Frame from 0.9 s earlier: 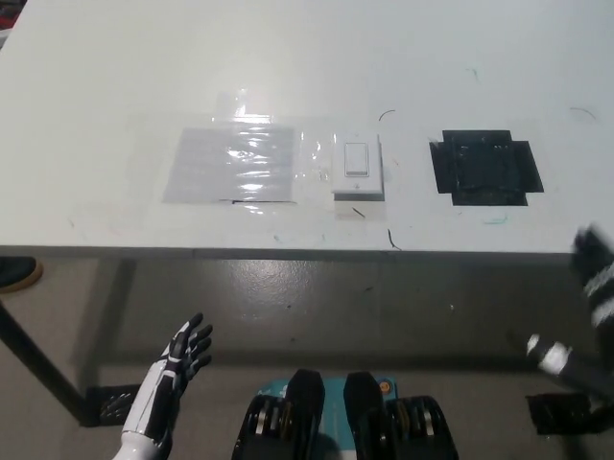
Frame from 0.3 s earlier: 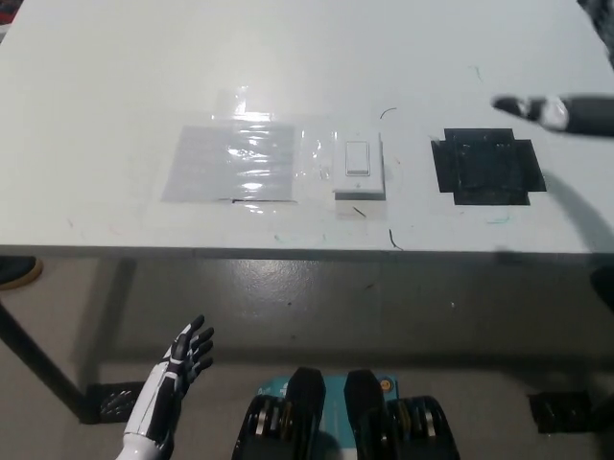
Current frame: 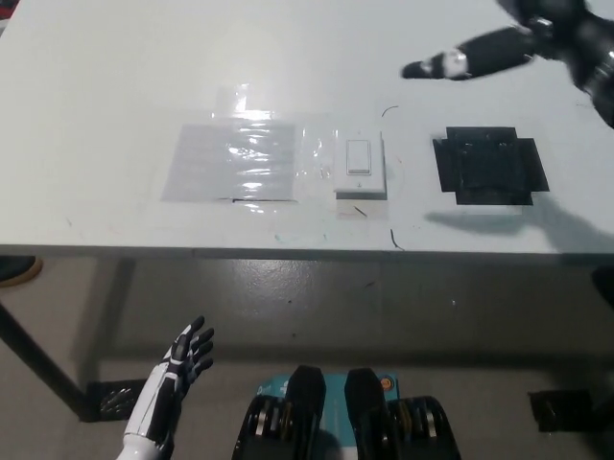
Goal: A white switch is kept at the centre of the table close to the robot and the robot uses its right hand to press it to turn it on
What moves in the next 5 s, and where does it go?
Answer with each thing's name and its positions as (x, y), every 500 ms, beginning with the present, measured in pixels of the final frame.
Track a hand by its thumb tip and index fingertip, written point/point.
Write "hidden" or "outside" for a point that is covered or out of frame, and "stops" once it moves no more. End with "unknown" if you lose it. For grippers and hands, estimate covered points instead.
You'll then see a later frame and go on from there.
left hand: (184, 335)/(201, 318) (184, 335)/(202, 317) (184, 333)/(202, 314) (184, 332)/(201, 314) (183, 331)/(201, 312) (183, 330)/(201, 310) (182, 327)/(201, 307) stops
right hand: (402, 73)/(422, 0) (351, 116)/(316, 17) (341, 170)/(286, 89) (361, 192)/(313, 118) (377, 207)/(334, 138) (385, 220)/(342, 153) (391, 232)/(347, 168) (393, 234)/(349, 171) (391, 218)/(345, 155) (393, 219)/(347, 156) (390, 231)/(346, 171)

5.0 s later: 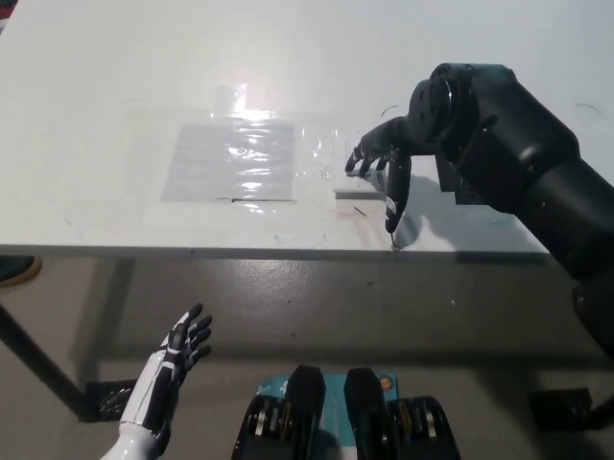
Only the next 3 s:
left hand: (181, 324)/(201, 305) (183, 321)/(203, 302) (184, 318)/(204, 299) (186, 301)/(205, 283) (186, 280)/(205, 263) (184, 282)/(203, 264) (175, 341)/(196, 325)
right hand: (390, 231)/(346, 171) (385, 212)/(343, 149) (410, 167)/(362, 82) (504, 208)/(463, 92) (533, 353)/(519, 217) (439, 386)/(480, 288) (449, 438)/(503, 355)

